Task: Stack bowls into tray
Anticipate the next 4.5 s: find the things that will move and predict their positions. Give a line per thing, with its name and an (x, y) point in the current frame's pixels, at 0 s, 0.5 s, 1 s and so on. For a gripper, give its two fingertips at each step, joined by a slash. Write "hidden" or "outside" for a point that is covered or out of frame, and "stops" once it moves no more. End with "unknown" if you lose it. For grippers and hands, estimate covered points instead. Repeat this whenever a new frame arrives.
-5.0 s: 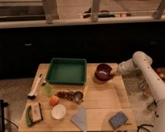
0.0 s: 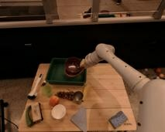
dark red bowl: (74, 67) (73, 67) (72, 67) (71, 67) (70, 67) (69, 67) (68, 68) (68, 68) (70, 70) (72, 71)
robot's right gripper: (81, 69)/(81, 69) (81, 69)/(80, 69) (80, 69)/(79, 69) (79, 69)/(79, 69) (78, 69)/(77, 69) (77, 69)/(76, 69) (77, 70)/(75, 69) (79, 72)/(71, 68) stops

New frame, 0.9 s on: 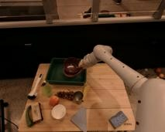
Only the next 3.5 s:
dark red bowl: (72, 67) (72, 67) (71, 67) (69, 67) (68, 68) (68, 68) (70, 70) (72, 71)
robot's right gripper: (80, 69)/(79, 69) (80, 69)/(79, 69) (79, 69)/(78, 69) (77, 69)/(76, 69) (76, 70)/(75, 69) (79, 72)/(72, 68) (81, 73)/(70, 67) (80, 73)/(70, 67)

